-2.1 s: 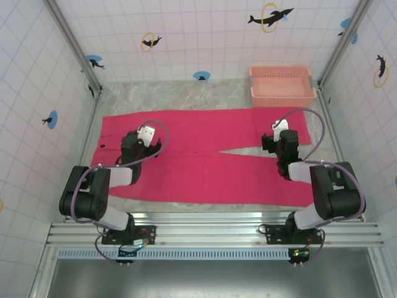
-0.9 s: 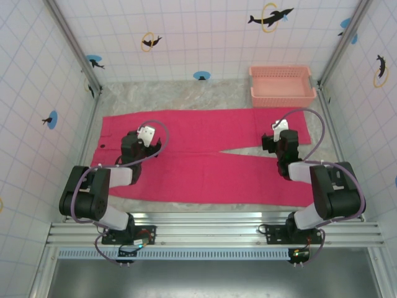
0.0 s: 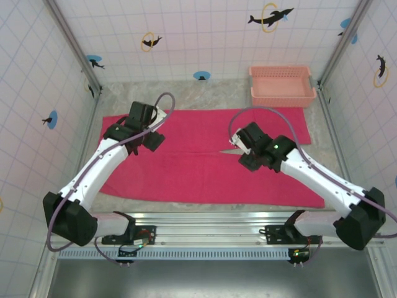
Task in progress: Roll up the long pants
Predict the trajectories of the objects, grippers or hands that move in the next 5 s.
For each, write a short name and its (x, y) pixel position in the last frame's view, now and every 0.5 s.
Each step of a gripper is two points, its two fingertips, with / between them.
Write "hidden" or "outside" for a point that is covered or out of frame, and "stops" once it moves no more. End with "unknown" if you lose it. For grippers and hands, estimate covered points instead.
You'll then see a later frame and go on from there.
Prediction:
red long pants: (202, 156) (202, 156) (202, 156) (202, 156) (202, 156) (202, 153) (203, 151) (204, 149) (207, 143) (203, 140) (201, 139)
robot's left gripper: (139, 121)/(157, 137) (126, 132)/(145, 148) (128, 130)/(148, 146) (128, 130)/(147, 147) (130, 141)/(148, 159) (152, 155)/(162, 177) (159, 163)/(166, 185) (160, 171)/(160, 171) (157, 128)/(157, 128) (160, 117)/(160, 117) (163, 111)/(167, 119)
robot's right gripper: (247, 158)/(260, 141) (227, 202)/(232, 185) (225, 214)/(231, 201) (222, 205)/(227, 195) (222, 191)/(222, 190) (219, 167)/(219, 166) (219, 155)/(219, 154) (220, 154)/(220, 153) (225, 142)/(225, 142) (221, 124)/(221, 124) (227, 109)/(236, 105)

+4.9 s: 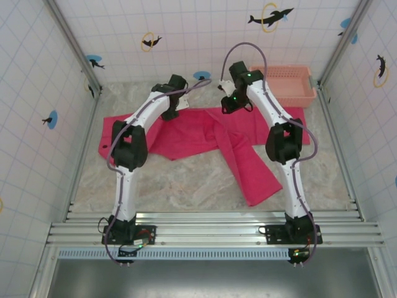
red long pants: (201, 138) (200, 139) (200, 139) (200, 139) (202, 136) (201, 132) stops
robot's left gripper: (163, 110)/(166, 116) (164, 111)/(169, 121) (164, 112)/(169, 121) (165, 112)/(170, 122) (163, 114)/(169, 124) (163, 116)/(168, 126) (156, 109)/(164, 124) (138, 139)/(143, 151) (134, 159)/(140, 168) (136, 161)/(141, 169) (133, 161)/(133, 161)
robot's right gripper: (223, 112)/(231, 109) (239, 138)/(249, 133) (233, 176)/(243, 170) (236, 187)/(243, 182) (267, 157)/(267, 157) (290, 112)/(291, 112) (290, 104)/(300, 102) (288, 103)/(299, 102) (284, 104)/(294, 103) (289, 99)/(299, 99) (288, 99)/(298, 98)

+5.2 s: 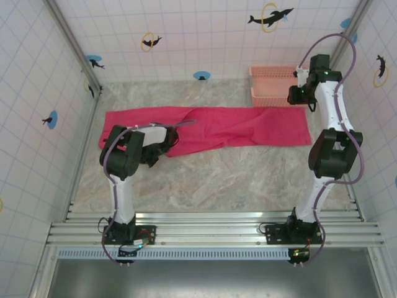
robot's left gripper: (133, 161)/(133, 161) (125, 142)/(125, 142) (108, 117)/(108, 117) (110, 110)/(122, 117) (140, 124)/(153, 132) (139, 127)/(152, 135) (138, 129)/(151, 137) (138, 132)/(150, 140) stops
robot's right gripper: (288, 100)/(298, 100) (287, 103)/(296, 103) (286, 113)/(296, 113) (297, 128)/(309, 130) (295, 141)/(304, 144) (293, 143)/(301, 146) (298, 142)/(302, 144) (305, 140)/(305, 140) (305, 136)/(310, 138) (302, 134)/(307, 137) (299, 138)/(304, 140)

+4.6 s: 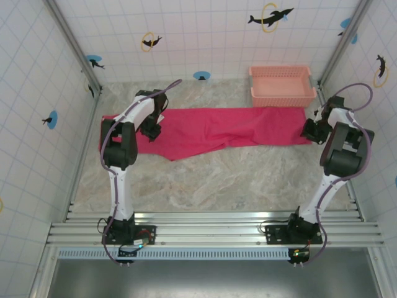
red long pants: (200, 130) (200, 130) (200, 130) (205, 132) (211, 133) (213, 133) (212, 133) (211, 132) (210, 132) (236, 144) (227, 147)
robot's left gripper: (137, 133)/(149, 141) (137, 133)/(149, 141) (137, 133)/(149, 141) (137, 133)/(149, 142) (136, 134)/(148, 143) (139, 130)/(154, 141) (147, 126)/(162, 138) (175, 125)/(192, 134) (199, 141)/(217, 145) (237, 155)/(255, 156) (166, 106)/(185, 99)
robot's right gripper: (301, 135)/(306, 138) (300, 138)/(304, 140) (303, 139)/(303, 139) (314, 140)/(314, 140) (325, 128)/(335, 131) (312, 144)/(321, 150) (318, 138)/(325, 145) (318, 133)/(319, 134) (316, 112)/(317, 113) (330, 99)/(331, 100) (268, 84)/(269, 84)

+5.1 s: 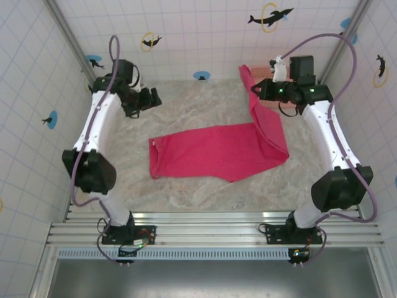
red long pants: (223, 147) (212, 149) (205, 155) (201, 159) (199, 161) (198, 161) (198, 161) (198, 161) (198, 159) (196, 153) (193, 149)
robot's left gripper: (143, 111)/(163, 103) (132, 144)/(152, 139) (123, 132)/(143, 125) (128, 139)/(147, 132) (132, 145)/(152, 139) (139, 158)/(161, 159) (148, 151)/(159, 152) (150, 152)/(157, 153) (155, 153)/(156, 153) (152, 130)/(152, 130) (153, 116)/(154, 116)
robot's right gripper: (254, 88)/(255, 89) (200, 121)/(201, 120) (173, 141)/(174, 141) (156, 157)/(161, 155) (186, 127)/(193, 126) (203, 126)/(210, 125) (209, 123)/(216, 123) (212, 122)/(219, 122) (215, 122)/(222, 122) (231, 130)/(238, 131) (239, 155)/(248, 156)

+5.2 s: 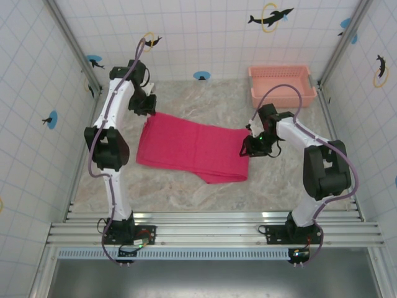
red long pants: (193, 148) (193, 150) (192, 150) (188, 148) (188, 143) (189, 141) (189, 144) (188, 149) (187, 151) (186, 150) (186, 147)
robot's left gripper: (148, 115)/(154, 115) (164, 132)/(184, 134) (173, 133)/(192, 135) (186, 118)/(204, 116) (201, 110)/(216, 105) (195, 100)/(212, 97) (162, 115)/(183, 117) (150, 128)/(172, 133) (137, 131)/(159, 139) (140, 146)/(161, 152) (162, 161)/(167, 162)
robot's right gripper: (240, 155)/(249, 156) (240, 156)/(248, 157) (241, 160)/(242, 160) (220, 179)/(221, 179) (196, 179)/(206, 176) (230, 184)/(234, 172) (223, 178)/(225, 167) (211, 177)/(212, 175) (195, 187)/(196, 186) (198, 179)/(199, 179) (195, 177)/(196, 177)

